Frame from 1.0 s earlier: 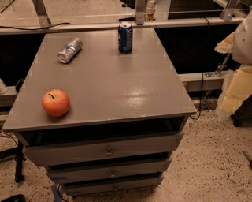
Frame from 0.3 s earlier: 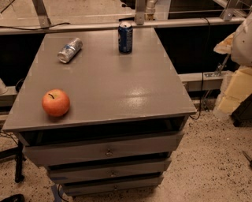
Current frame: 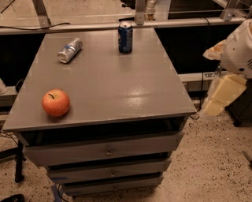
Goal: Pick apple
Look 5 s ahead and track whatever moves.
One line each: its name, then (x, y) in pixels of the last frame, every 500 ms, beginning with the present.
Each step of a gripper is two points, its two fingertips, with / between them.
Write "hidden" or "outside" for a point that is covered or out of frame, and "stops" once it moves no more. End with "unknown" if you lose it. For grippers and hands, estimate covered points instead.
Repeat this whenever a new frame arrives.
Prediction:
robot gripper: (202, 116)/(204, 55) (165, 117)/(173, 61) (138, 113)/(152, 60) (124, 113)/(138, 61) (110, 112)/(125, 62) (94, 113)/(109, 64) (72, 115)/(89, 68) (54, 116)/(71, 70) (43, 113)/(60, 68) (41, 119)/(59, 74) (42, 121)/(58, 82)

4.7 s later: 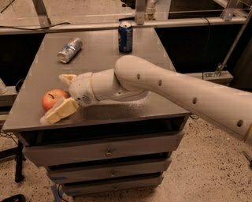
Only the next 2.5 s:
red apple: (56, 103) (56, 103) (57, 102) (63, 95) (77, 77) (86, 64)
robot gripper: (42, 121)/(59, 77) (42, 121)/(57, 85) (44, 117)/(55, 89) (51, 107)/(58, 85) (65, 87)/(73, 66) (75, 74)/(83, 54)

